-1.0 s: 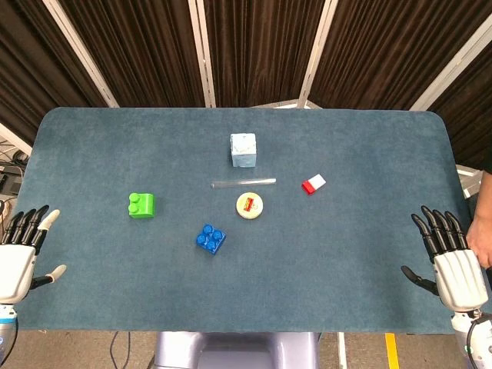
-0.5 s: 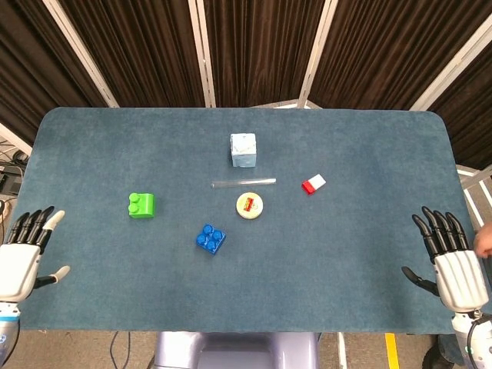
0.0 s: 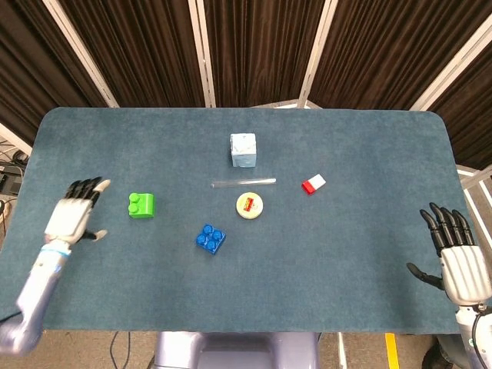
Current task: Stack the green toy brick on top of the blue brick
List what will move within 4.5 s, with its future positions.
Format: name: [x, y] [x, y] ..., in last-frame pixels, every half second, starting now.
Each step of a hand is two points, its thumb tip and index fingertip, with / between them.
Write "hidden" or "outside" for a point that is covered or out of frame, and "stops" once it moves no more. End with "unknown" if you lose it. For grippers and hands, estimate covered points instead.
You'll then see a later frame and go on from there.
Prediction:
green toy brick: [141, 205] [141, 205] [147, 207] [189, 231] [201, 234] [204, 232] stops
left robot hand: [105, 232]/[109, 181] [132, 224]/[141, 181] [143, 222]/[148, 189] [179, 245]/[198, 214] [189, 245]/[213, 217] [193, 242]/[218, 216] [194, 244]/[220, 218] [194, 244]/[219, 219] [193, 243]/[223, 216] [175, 236]/[210, 201]
right robot hand: [408, 264]/[421, 211] [415, 261]/[430, 207] [414, 259]/[428, 205] [414, 259]/[427, 206] [416, 257]/[432, 204] [418, 257]/[434, 203] [420, 257]/[436, 203] [418, 257]/[435, 203] [418, 257]/[433, 204] [415, 260]/[431, 206]

